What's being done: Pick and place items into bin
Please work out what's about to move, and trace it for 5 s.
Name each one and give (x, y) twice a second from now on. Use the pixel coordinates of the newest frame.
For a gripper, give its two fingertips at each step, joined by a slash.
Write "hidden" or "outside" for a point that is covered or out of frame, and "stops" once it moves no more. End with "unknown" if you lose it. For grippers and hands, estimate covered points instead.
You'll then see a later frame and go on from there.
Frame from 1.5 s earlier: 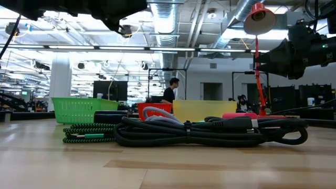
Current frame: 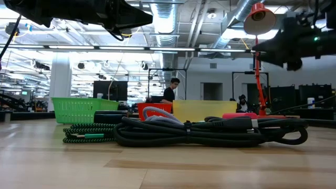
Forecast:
robot's right gripper: (252, 50)/(256, 58) (257, 72)/(253, 71) (268, 86)/(255, 77) (277, 104)/(259, 90) (280, 123)/(258, 105) (276, 137)/(252, 116) (278, 140)/(255, 120) (275, 141)/(252, 123) (275, 143)/(252, 126) (275, 143)/(257, 130) (267, 138)/(266, 138)

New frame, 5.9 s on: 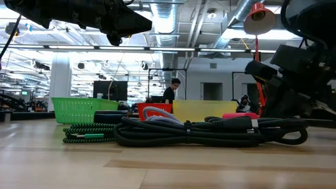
white cardboard box: hidden (222, 97) (214, 76) (200, 52) (185, 36) (170, 20) (163, 22) (159, 26) (158, 28) (158, 30) (158, 32)
robot's left gripper: (152, 26)/(152, 24) (151, 28)/(151, 26) (150, 33)/(150, 32) (147, 44)/(145, 49) (146, 44)/(143, 55) (148, 37)/(145, 48) (148, 37)/(145, 48) (148, 36)/(146, 47) (151, 25)/(149, 36) (150, 33)/(149, 35) (149, 34)/(149, 36)
robot's right gripper: (260, 125)/(260, 125) (246, 105)/(246, 105) (236, 70)/(236, 70) (227, 37)/(227, 37) (214, 16)/(214, 16) (192, 10)/(192, 10) (182, 13)/(182, 13) (176, 16)/(176, 16) (175, 19)/(175, 19) (175, 19)/(175, 19) (175, 14)/(172, 14)

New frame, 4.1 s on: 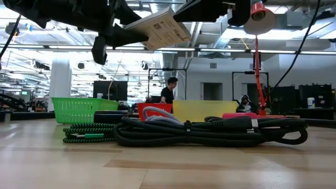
white cardboard box: (158, 29) (158, 31) (158, 33) (146, 46) (130, 60) (113, 69) (103, 74) (99, 77) (95, 81) (93, 93) (91, 99)
robot's left gripper: (151, 26)/(149, 37) (150, 33)/(149, 35) (149, 35)/(149, 36) (140, 46)/(140, 47) (123, 61)/(124, 62) (102, 69)/(103, 68) (101, 70)/(102, 69) (91, 75)/(93, 75) (91, 76)/(93, 76) (90, 76)/(95, 75) (90, 76)/(96, 74)
robot's right gripper: (175, 19)/(175, 19) (175, 19)/(175, 19) (176, 14)/(172, 14) (186, 39)/(182, 35) (199, 53)/(196, 50) (202, 56)/(200, 54) (209, 62)/(206, 60) (212, 64)/(208, 61) stops

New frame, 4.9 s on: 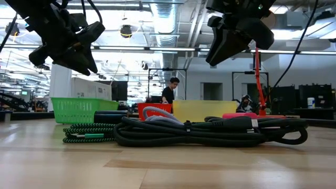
white cardboard box: (91, 98) (88, 104) (85, 109) stops
green braided cable: (100, 133) (100, 133) (100, 133) (100, 133) (100, 133) (100, 133) (100, 133) (100, 133) (100, 133) (93, 133) (84, 133)
robot's left gripper: (90, 76)/(96, 74) (90, 75)/(96, 74) (101, 64)/(103, 66) (126, 32)/(122, 32) (121, 25)/(116, 24) (101, 6)/(94, 2) (101, 4)/(94, 0) (101, 10)/(94, 6) stops
robot's right gripper: (212, 64)/(208, 61) (211, 64)/(208, 61) (224, 68)/(219, 67) (238, 65)/(233, 65) (231, 56)/(233, 58) (226, 63)/(231, 68) (236, 96)/(241, 99) (227, 84)/(236, 91) (229, 88)/(241, 96) (228, 96)/(240, 103) (230, 116)/(242, 121)

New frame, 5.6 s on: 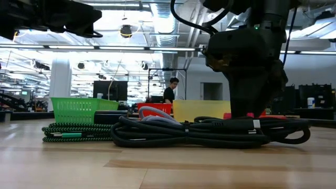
small pink case: (240, 120) (225, 116) (197, 98) (163, 72) (159, 66) (159, 69) (158, 73) (160, 77) (160, 79) (160, 82) (162, 84)
robot's right gripper: (237, 121)/(247, 124) (235, 121)/(242, 123) (193, 98)/(199, 100) (158, 65)/(163, 67) (158, 64)/(162, 68) (157, 66)/(162, 70) (157, 69)/(163, 71) (159, 77)/(165, 79) (158, 78)/(164, 80) (158, 81)/(162, 82) (163, 86)/(167, 87)

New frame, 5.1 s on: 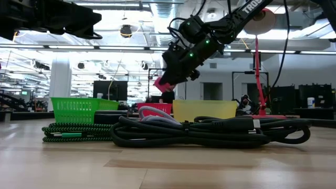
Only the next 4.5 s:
robot's left gripper: (100, 14)/(93, 11) (100, 14)/(93, 11) (100, 14)/(93, 11) (102, 28)/(96, 25) (112, 53)/(107, 49) (131, 74)/(128, 70) (135, 82)/(133, 76) (117, 87)/(112, 79) (121, 71)/(116, 62) (120, 82)/(117, 74)
robot's right gripper: (161, 84)/(166, 85) (159, 81)/(164, 83) (159, 81)/(164, 83) (163, 89)/(168, 90) (199, 98)/(201, 98) (212, 100)/(212, 99) (224, 102)/(223, 100) (230, 102)/(229, 101) (246, 95)/(242, 92) (230, 22)/(229, 27)

